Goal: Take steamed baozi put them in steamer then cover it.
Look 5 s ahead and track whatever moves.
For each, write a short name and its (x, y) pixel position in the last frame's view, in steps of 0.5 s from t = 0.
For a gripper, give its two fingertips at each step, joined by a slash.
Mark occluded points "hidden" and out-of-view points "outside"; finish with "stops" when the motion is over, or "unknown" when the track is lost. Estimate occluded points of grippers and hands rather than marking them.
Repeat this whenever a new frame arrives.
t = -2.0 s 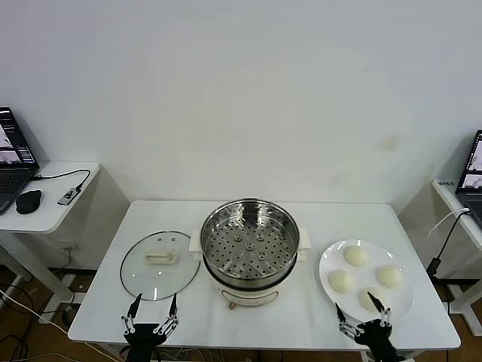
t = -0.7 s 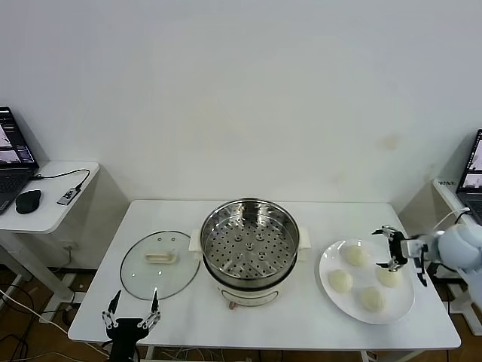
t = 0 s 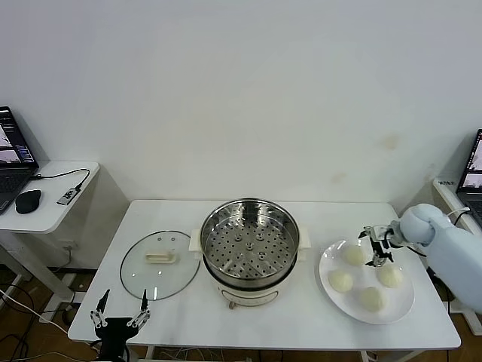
white baozi: (355, 256) (355, 256) (356, 251) (357, 230) (319, 195) (284, 207) (250, 219) (247, 220) stops
robot's left gripper: (110, 291)/(146, 292) (109, 290)/(145, 290) (108, 290)/(144, 290) (111, 289)/(147, 289) (109, 288)/(146, 287) (108, 287)/(144, 286) (108, 289)/(145, 287) (108, 289)/(145, 287) (109, 285)/(146, 284) (116, 281)/(152, 282) (121, 284)/(157, 286)
robot's right gripper: (361, 241)/(367, 267) (355, 246)/(360, 268) (357, 248)/(361, 265) (361, 222)/(365, 240) (305, 181)/(311, 200) (252, 198)/(264, 215) (243, 217)/(259, 229) (237, 218)/(256, 228) (243, 207)/(266, 223) (299, 205)/(314, 233) (354, 244)/(365, 274)

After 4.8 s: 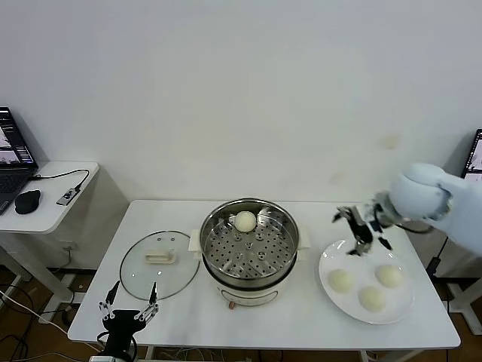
white baozi: (340, 281) (340, 281) (340, 281) (340, 280) (343, 276) (343, 256) (318, 218) (263, 219) (234, 234) (226, 240) (224, 241)
robot's left gripper: (120, 283)/(156, 285) (118, 285)/(154, 287) (111, 286)/(147, 287) (110, 284)/(146, 285) (110, 285)/(146, 285) (114, 280)/(150, 281) (113, 274)/(148, 275) (110, 272)/(146, 273) (108, 274)/(144, 274) (108, 274)/(144, 274) (112, 272)/(148, 273)
robot's right gripper: (339, 227)/(350, 257) (361, 261)/(372, 291) (351, 267)/(360, 295) (339, 268)/(346, 293) (341, 273)/(346, 291) (348, 251)/(353, 270) (319, 207)/(322, 228) (263, 209)/(266, 230) (235, 228)/(236, 248) (229, 228)/(230, 253) (247, 214)/(252, 242)

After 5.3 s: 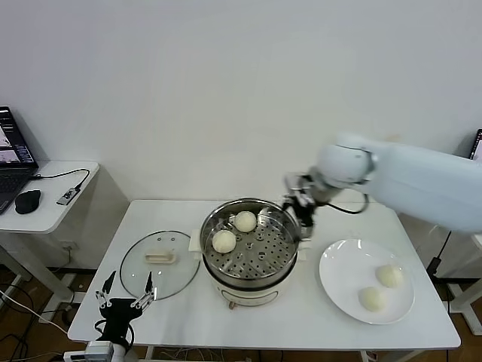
white baozi: (372, 299) (372, 299) (372, 299) (372, 299) (371, 297) (371, 281) (355, 227) (291, 199) (258, 226) (248, 246) (247, 253)
robot's left gripper: (116, 273)/(151, 274) (121, 277)/(156, 279) (117, 279)/(153, 281) (114, 279)/(150, 280) (115, 279)/(151, 280) (117, 278)/(152, 279) (117, 278)/(152, 279) (117, 281)/(152, 280) (111, 283)/(146, 280) (108, 284)/(143, 281) (107, 286)/(142, 282)
robot's right gripper: (288, 217)/(297, 246) (355, 247)/(366, 278) (382, 275)/(394, 306) (375, 286)/(385, 315) (370, 290)/(378, 313) (369, 280)/(375, 299) (353, 219)/(357, 239) (288, 193)/(295, 214) (253, 220)/(267, 238) (241, 242)/(260, 254) (241, 257)/(262, 265)

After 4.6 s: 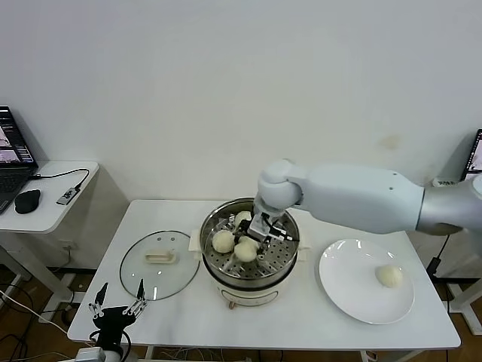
white baozi: (246, 250) (247, 254) (249, 258) stops
white baozi: (389, 276) (389, 276) (389, 276) (389, 276) (389, 276) (389, 276) (389, 276) (389, 275) (388, 271) (391, 267) (359, 231)
robot's left gripper: (108, 284)/(143, 281) (107, 286)/(142, 283) (107, 282)/(142, 280) (113, 279)/(148, 278) (119, 279)/(153, 279) (117, 281)/(152, 281) (114, 281)/(149, 281) (115, 281)/(150, 280) (114, 282)/(149, 281) (114, 281)/(149, 280) (119, 277)/(154, 277)
robot's right gripper: (239, 247)/(258, 257) (239, 258)/(263, 267) (242, 237)/(270, 251) (291, 214)/(307, 241) (358, 232)/(369, 261) (389, 252)/(397, 280) (393, 262)/(399, 289) (390, 266)/(394, 290) (388, 267)/(391, 285) (389, 265)/(392, 280) (365, 231)/(367, 247)

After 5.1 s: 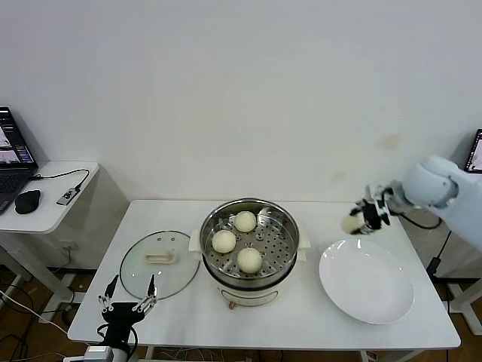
white baozi: (352, 223) (295, 214) (271, 226) (268, 231) (268, 233) stops
robot's left gripper: (119, 277)/(154, 277) (115, 279)/(150, 278) (112, 279)/(148, 278) (112, 279)/(147, 278) (113, 277)/(148, 276) (115, 278)/(150, 277) (124, 276)/(159, 276) (120, 277)/(154, 283) (132, 272)/(153, 289) (140, 255)/(151, 274) (148, 245)/(155, 263)
robot's right gripper: (356, 222)/(358, 238) (297, 205)/(298, 222) (271, 220)/(271, 236) (271, 230)/(270, 246) (271, 219)/(271, 246) (271, 206)/(264, 235) (285, 186)/(264, 211) (367, 210)/(336, 221) (429, 259)/(393, 260) (455, 285)/(416, 282) (460, 295)/(420, 291)

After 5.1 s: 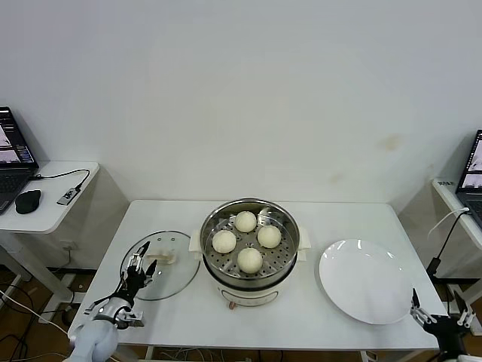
glass lid with cream handle: (160, 265) (160, 265) (160, 265) (159, 265) (144, 264) (125, 254) (150, 241) (194, 236) (232, 232) (243, 234) (249, 238)
robot's left gripper: (150, 244)/(157, 262) (154, 237)/(160, 255) (154, 230)/(161, 248) (157, 235)/(160, 244) (147, 238)/(148, 240) (118, 228)/(119, 230) (137, 207)/(138, 209) (188, 202)/(189, 204) (226, 199)/(227, 201) (243, 201)/(243, 203) (246, 205)/(246, 208)
robot's right gripper: (460, 296)/(420, 292) (458, 302)/(419, 297) (452, 304)/(414, 300) (445, 305)/(408, 301) (437, 295)/(400, 293) (422, 288)/(387, 288) (401, 282)/(367, 285) (392, 281)/(359, 284) (392, 285)/(359, 289) stops

